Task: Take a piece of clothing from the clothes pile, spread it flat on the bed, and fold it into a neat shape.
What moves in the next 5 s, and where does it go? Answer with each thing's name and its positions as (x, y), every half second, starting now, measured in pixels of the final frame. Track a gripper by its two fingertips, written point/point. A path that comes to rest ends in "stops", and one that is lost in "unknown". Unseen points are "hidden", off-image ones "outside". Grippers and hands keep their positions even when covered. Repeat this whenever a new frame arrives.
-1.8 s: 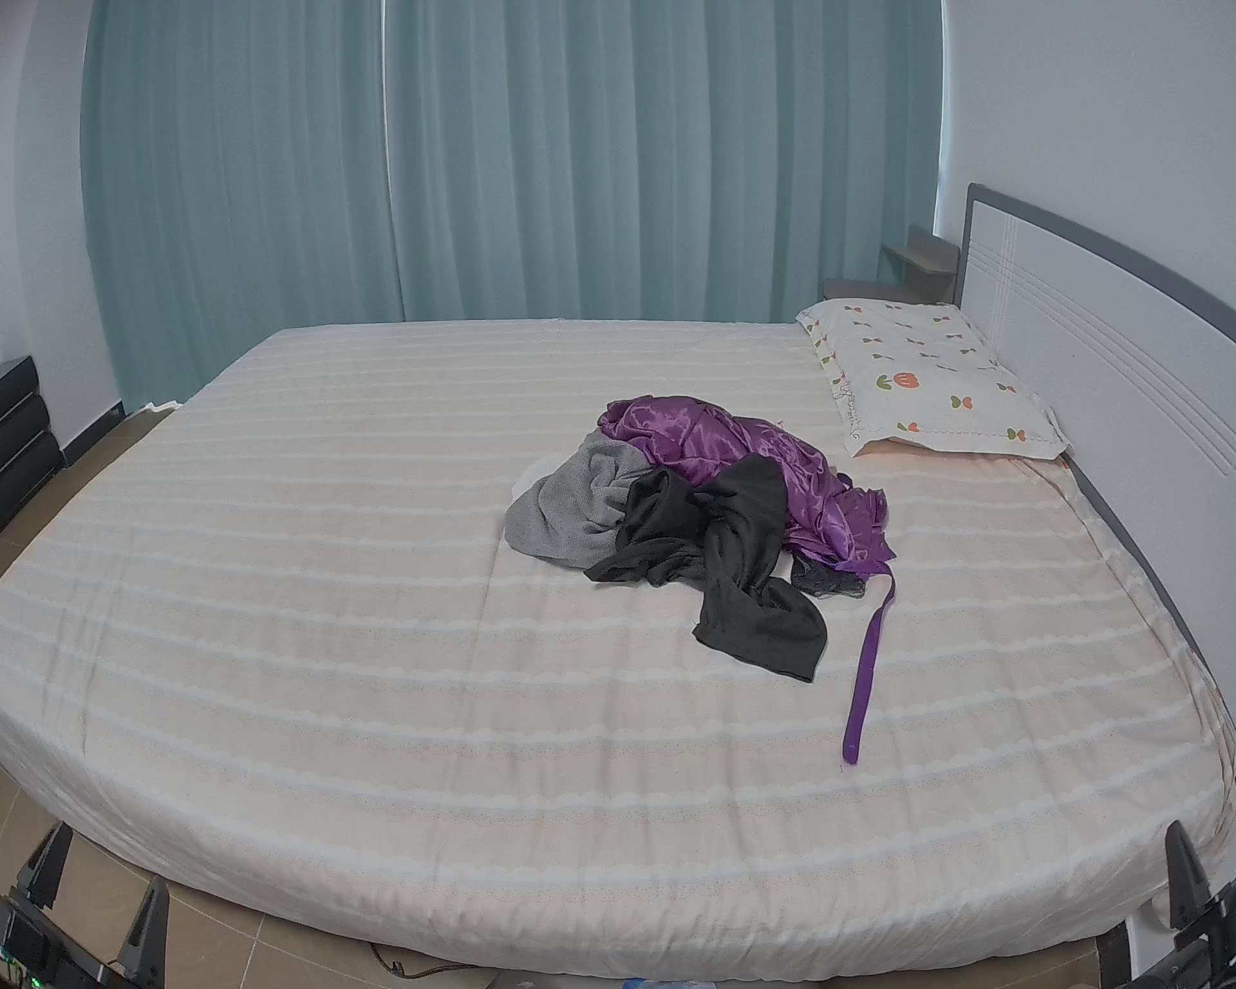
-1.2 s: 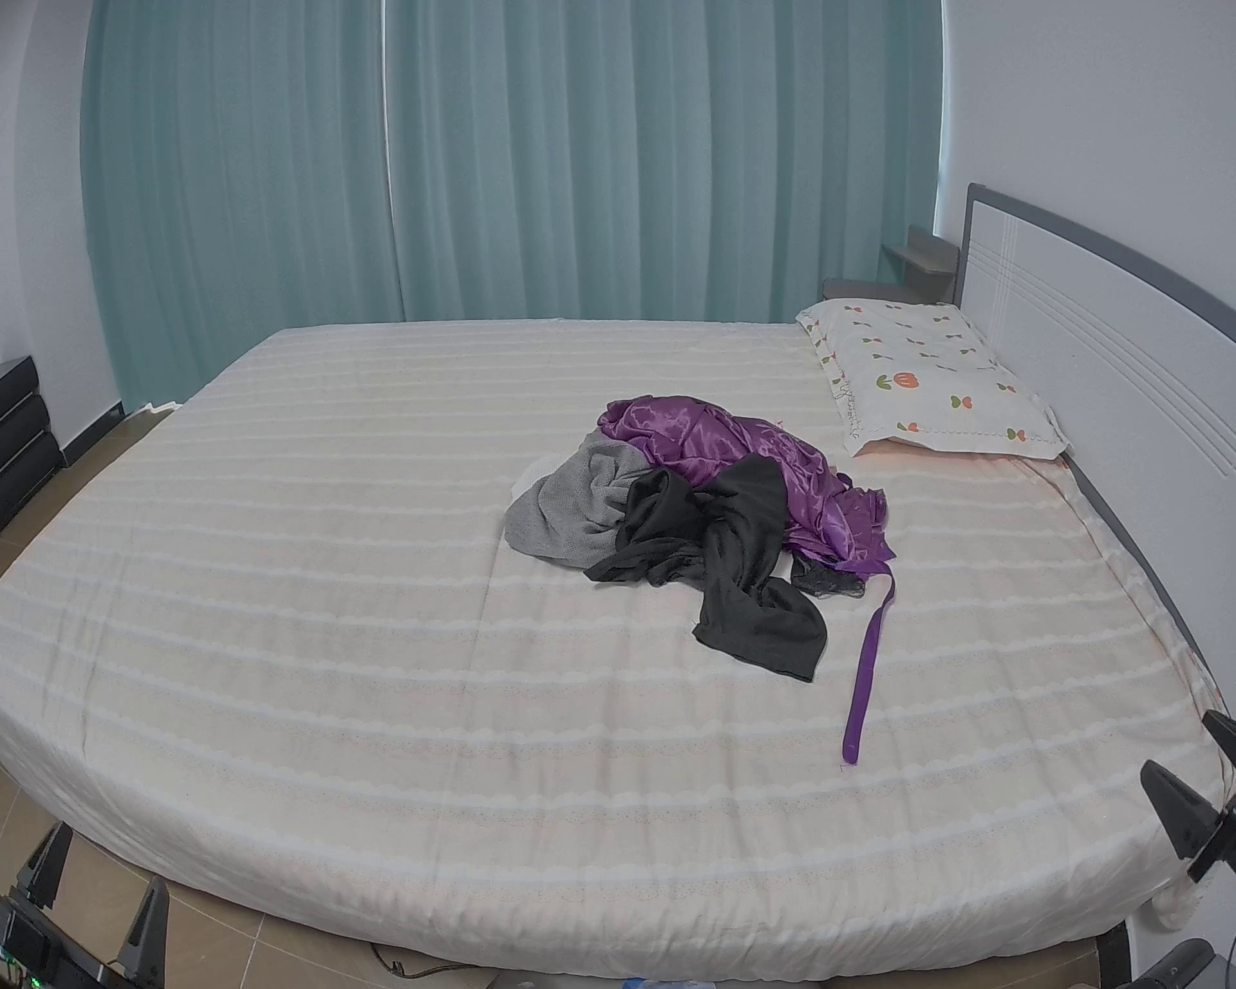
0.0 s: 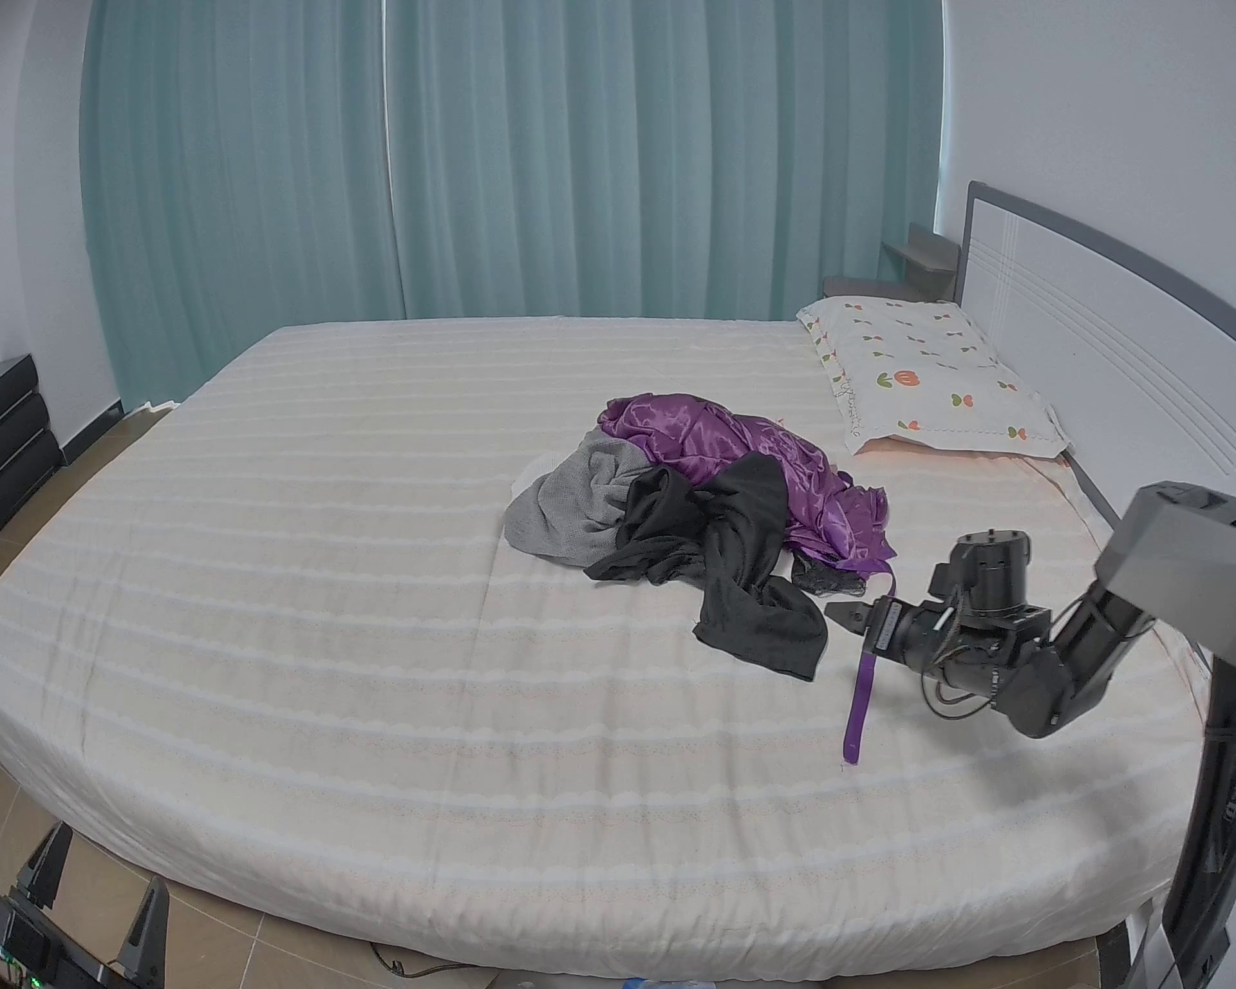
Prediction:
black T-shirt: (720, 558) (720, 558) (719, 553) (717, 549) (714, 552) (711, 560) (733, 568) (755, 576) stops
robot's left gripper: (67, 825)/(156, 879) (67, 825)/(156, 879) (67, 826)/(156, 879) (67, 825)/(156, 879) (67, 826)/(156, 879) (67, 825)/(156, 879) (58, 816)/(146, 871) (70, 733)/(145, 804) (246, 686)/(327, 735) (445, 680)/(538, 706) (566, 682)/(655, 700)
robot's right gripper: (827, 611)/(893, 636) (753, 627)/(818, 653) (753, 634)/(802, 652) (774, 630)/(779, 633) (786, 587)/(790, 590) (801, 538)/(805, 542) (841, 436)/(844, 441) (856, 377)/(859, 383) (860, 376)/(862, 382) (845, 385)/(847, 391) (845, 380)/(848, 386)

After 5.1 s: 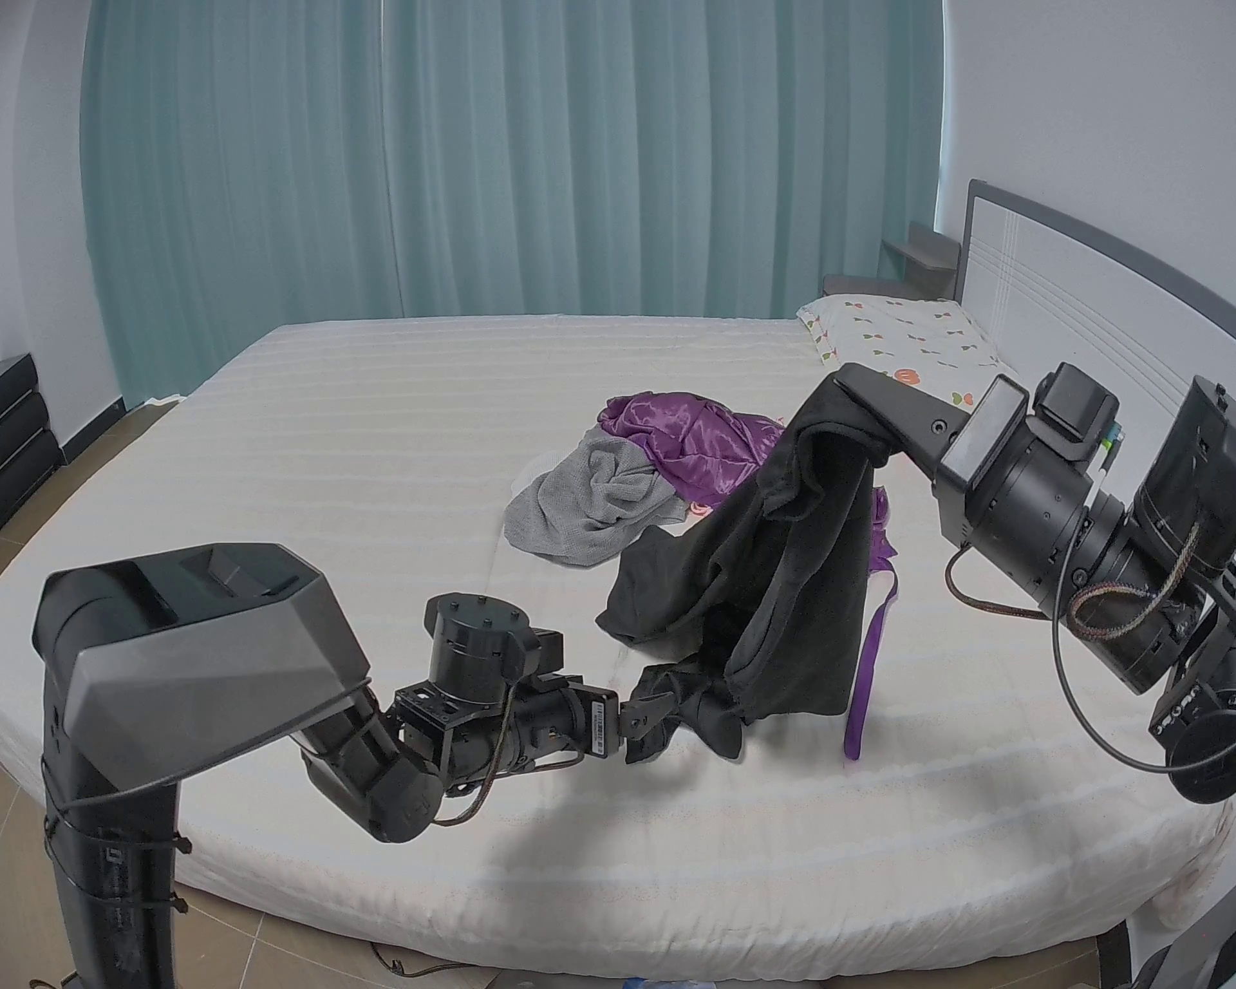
black T-shirt: (757, 583) (765, 585) (768, 585) (731, 585) (683, 585) (645, 605) (661, 658) (664, 658) (660, 643) (660, 634) (668, 633)
robot's left gripper: (578, 677)/(665, 693) (609, 636)/(692, 644) (626, 631)/(630, 630) (513, 554)/(518, 553) (393, 412)/(398, 409) (418, 552)/(422, 549) (461, 632)/(465, 630) (460, 648)/(464, 645) (454, 625)/(458, 622) (444, 608)/(448, 604) (438, 597)/(442, 593)
robot's right gripper: (846, 377)/(849, 383) (852, 361)/(854, 368) (865, 361)/(867, 368) (888, 363)/(891, 368) (898, 252)/(901, 257) (851, 445)/(854, 449) (851, 542)/(854, 546) (862, 561)/(865, 565) (866, 542)/(869, 546) stops

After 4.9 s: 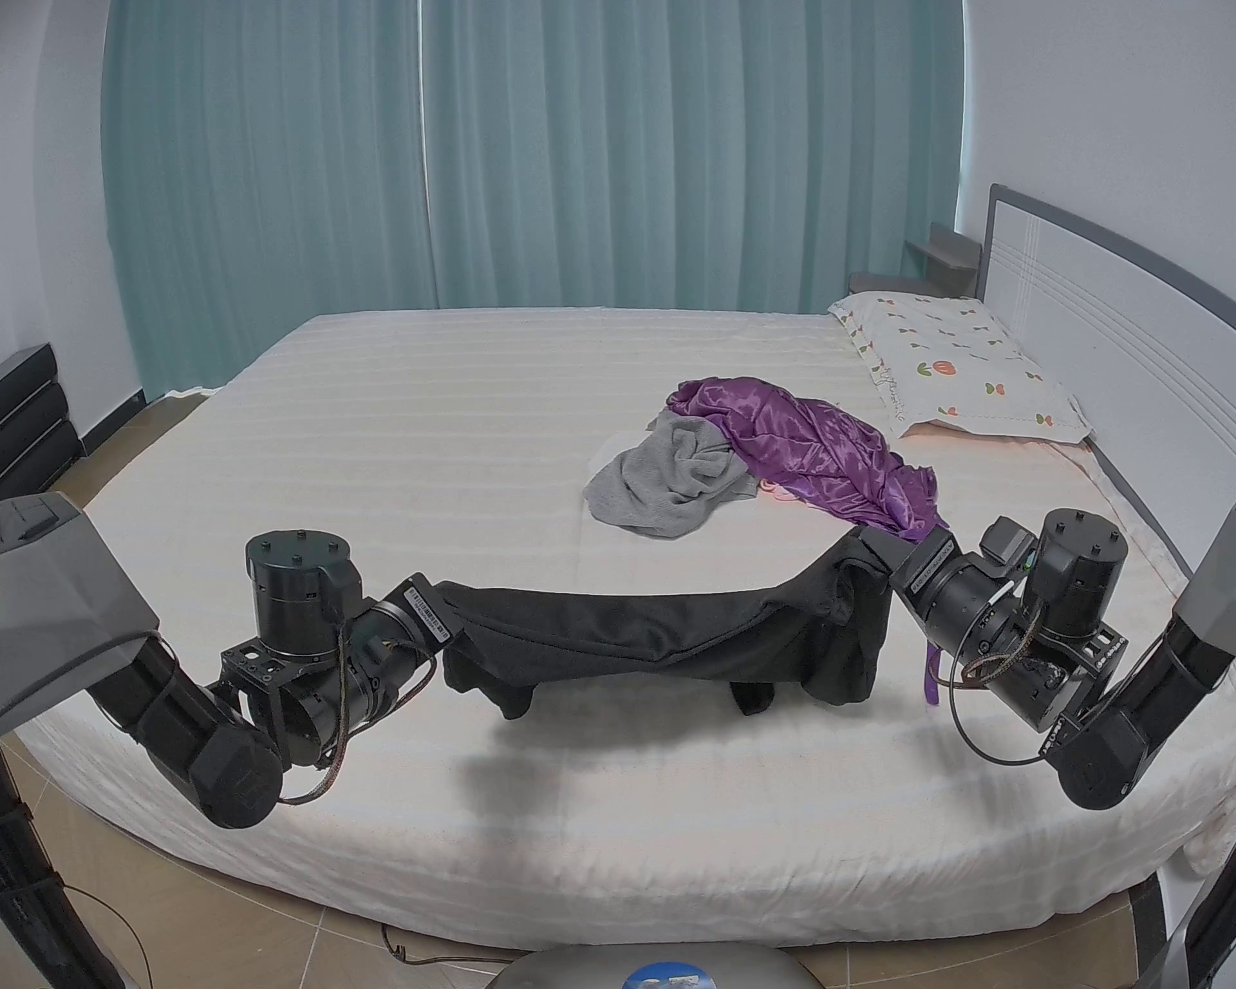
black T-shirt: (666, 634) (674, 632) (677, 635) (679, 639) (684, 649) (692, 640) (703, 591) (726, 533) (680, 601) (670, 624) (660, 648)
robot's left gripper: (439, 598)/(443, 595) (432, 588)/(436, 585) (429, 583)/(433, 580) (422, 577)/(426, 573) (427, 588)/(431, 585) (427, 603)/(432, 599) (397, 548)/(402, 544) (434, 454)/(439, 449) (474, 490)/(478, 486) (496, 564)/(504, 557) (450, 561)/(500, 501)
robot's right gripper: (868, 537)/(871, 541) (872, 525)/(874, 529) (873, 521)/(876, 525) (875, 519)/(878, 523) (887, 536)/(889, 540) (941, 542)/(943, 547) (1021, 425)/(1022, 431) (984, 263)/(986, 270) (870, 345)/(874, 350) (817, 455)/(821, 458) (818, 426)/(868, 477)

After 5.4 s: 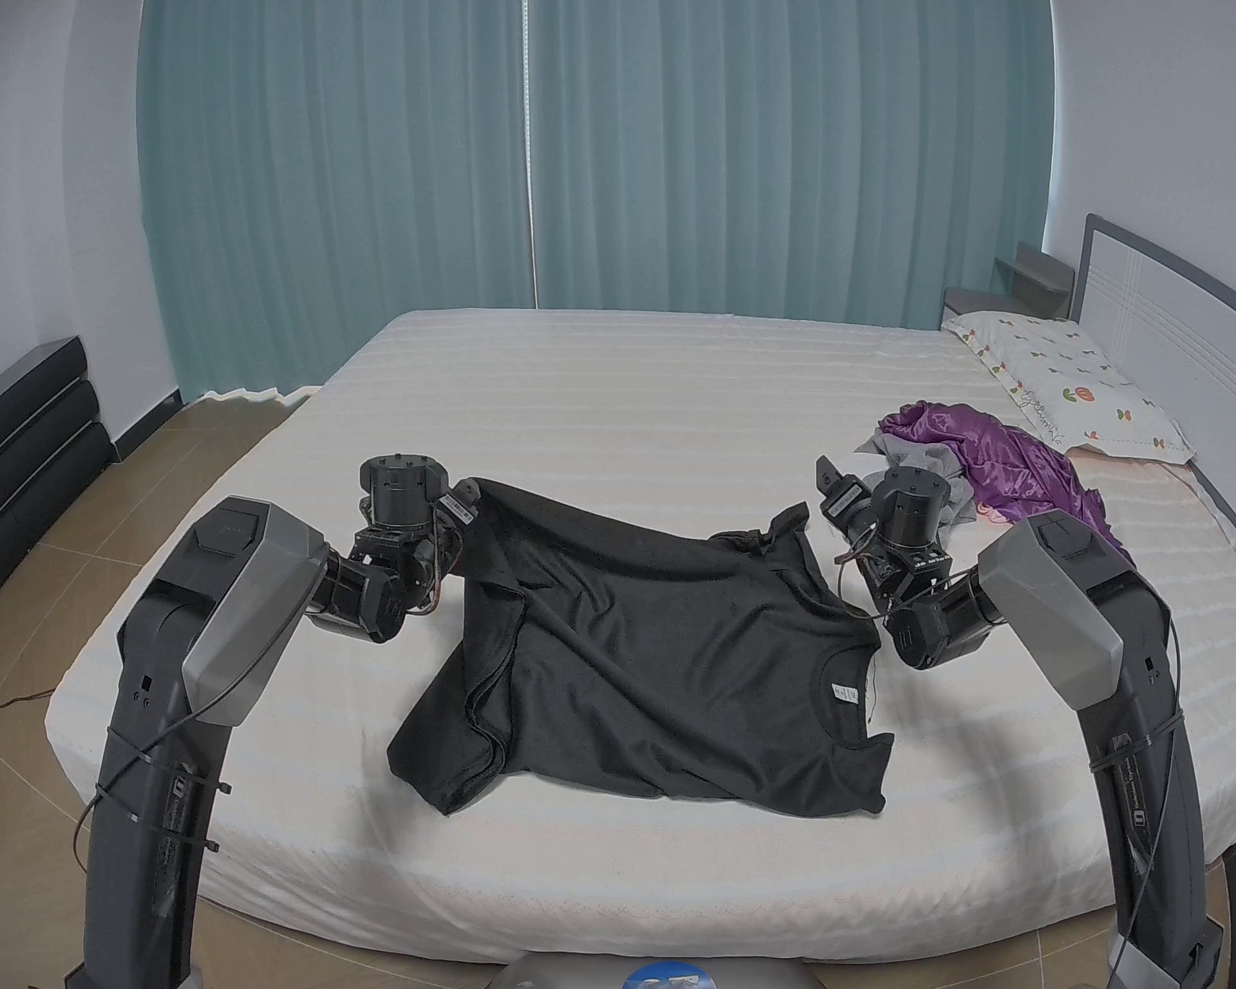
black T-shirt: (653, 666) (649, 674) (649, 674) (647, 672) (645, 670) (641, 667) (625, 657) (620, 659) (620, 666) stops
robot's left gripper: (420, 543)/(469, 486) (390, 515)/(441, 463) (402, 583)/(456, 533) (443, 610)/(496, 560) (455, 556)/(458, 552) (410, 494)/(412, 491) (388, 465)/(391, 462) (363, 457)/(385, 441) (341, 506)/(397, 468) (340, 576)/(395, 537) (328, 627)/(379, 572)
robot's right gripper: (829, 467)/(879, 515) (847, 507)/(892, 559) (878, 544)/(913, 611) (891, 559)/(919, 632) (894, 558)/(920, 632) (895, 566)/(921, 640) (894, 571)/(919, 644) (893, 579)/(918, 651) (895, 584)/(920, 657) (894, 591)/(920, 663) (894, 600)/(920, 673)

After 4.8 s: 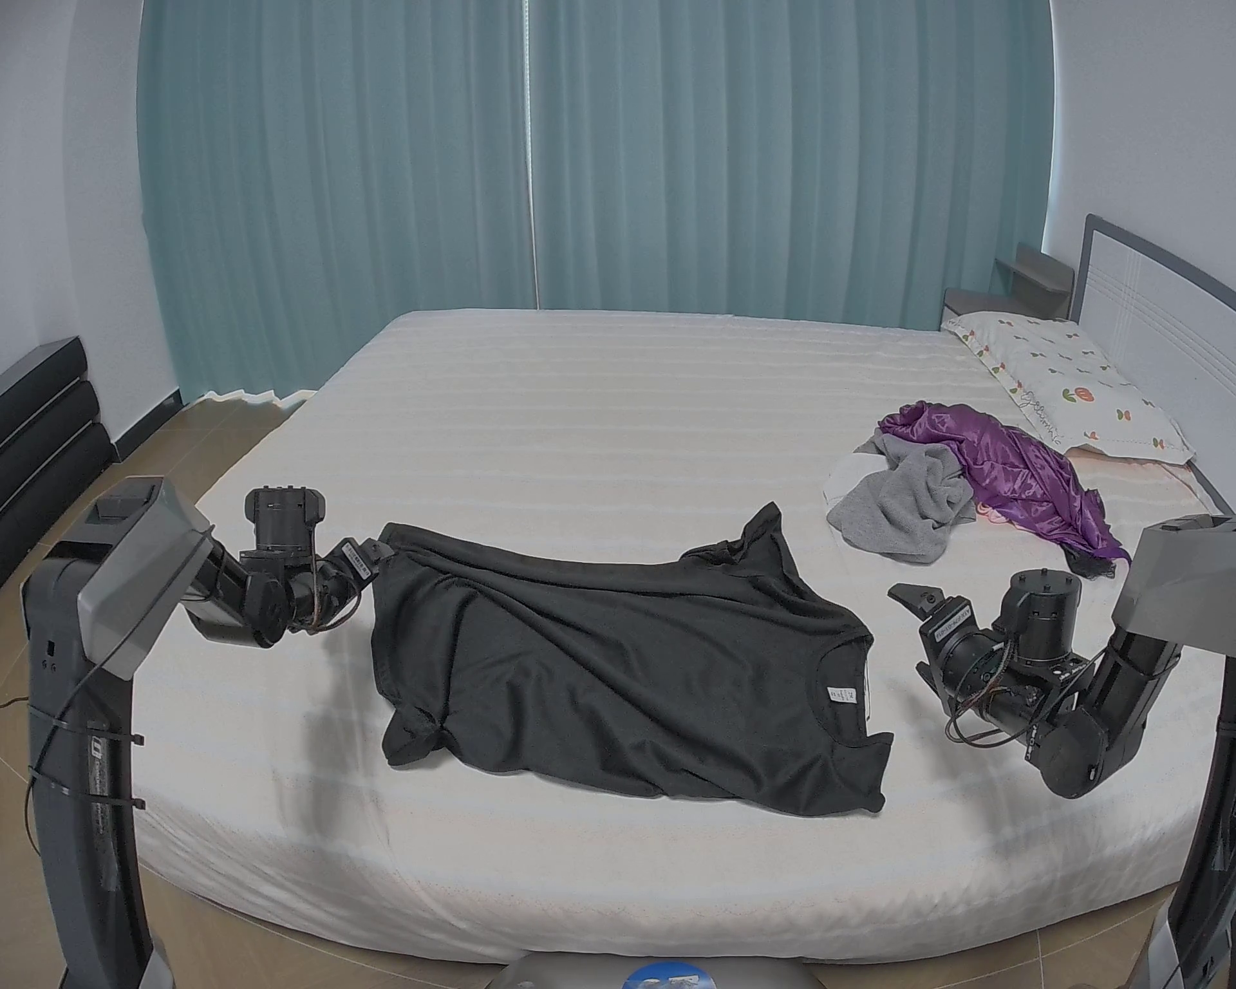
robot's left gripper: (335, 603)/(387, 553) (332, 665)/(385, 607) (372, 709)/(436, 657) (396, 702)/(413, 690) (327, 704)/(331, 701) (297, 709)/(301, 706) (304, 724)/(308, 721) (305, 726)/(308, 724) stops
robot's right gripper: (895, 594)/(920, 666) (890, 614)/(919, 684) (888, 621)/(918, 691) (884, 624)/(915, 693) (878, 639)/(911, 707) (869, 664)/(905, 728) (859, 686)/(898, 746) (849, 698)/(891, 753) (867, 715)/(870, 719) (863, 646)/(866, 650) (839, 563)/(842, 567)

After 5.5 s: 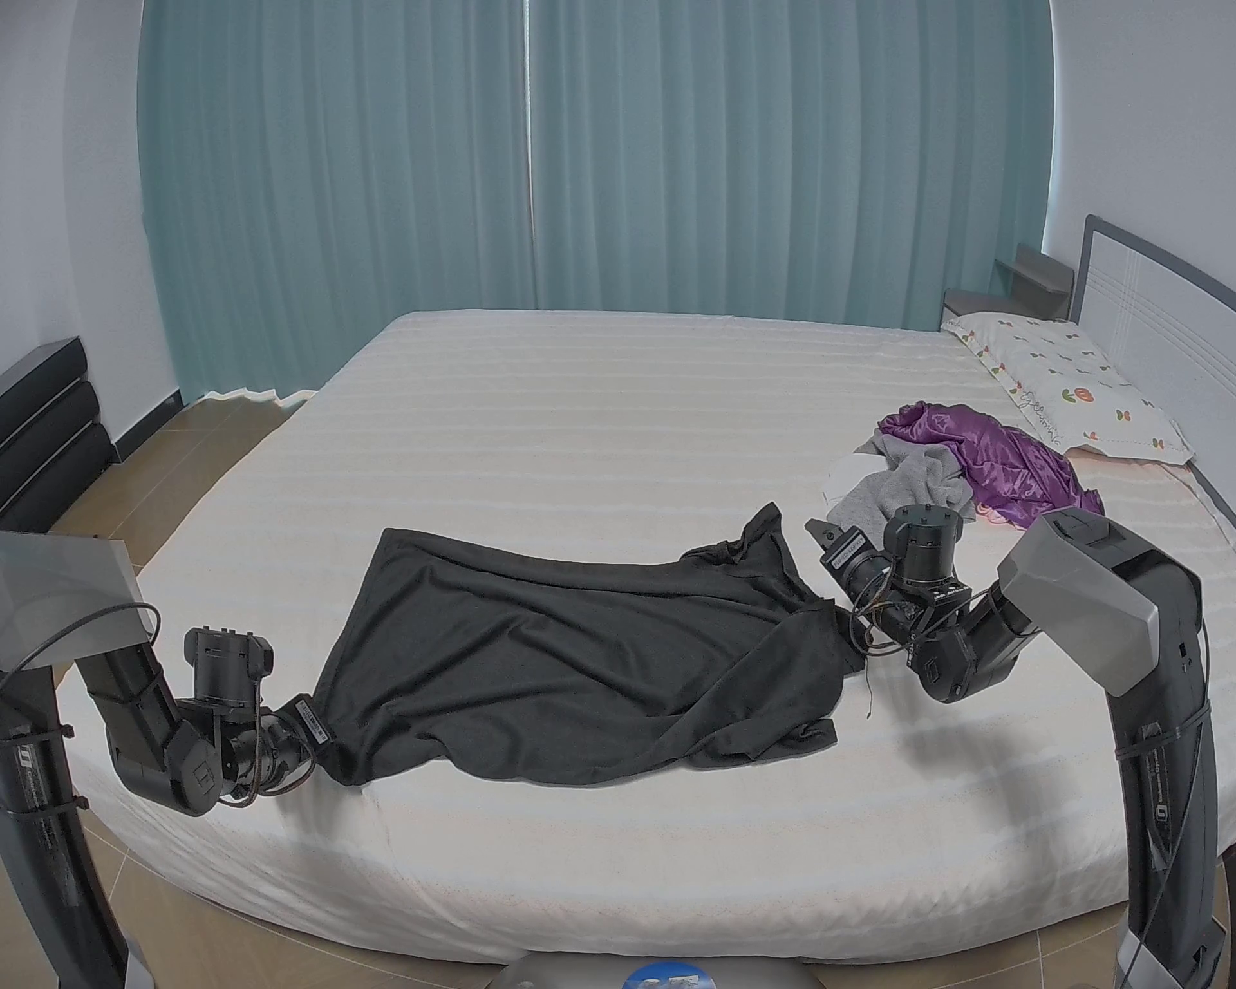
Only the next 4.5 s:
black T-shirt: (597, 663) (597, 663) (597, 663) (602, 665) (607, 668) (612, 691) (615, 715) stops
robot's left gripper: (314, 735)/(318, 732) (315, 736)/(318, 734) (313, 736)/(317, 734) (313, 736)/(317, 734) (314, 741)/(318, 739) (310, 767)/(314, 765) (291, 778)/(296, 776) (289, 792)/(294, 790) (290, 793)/(294, 791) (279, 803)/(308, 791)
robot's right gripper: (812, 527)/(851, 576) (825, 597)/(869, 649) (803, 726)/(862, 753) (787, 726)/(837, 741) (846, 746)/(850, 747) (895, 807)/(899, 808) (892, 877)/(896, 878) (862, 864)/(899, 869) (877, 797)/(932, 820) (907, 795)/(914, 799)

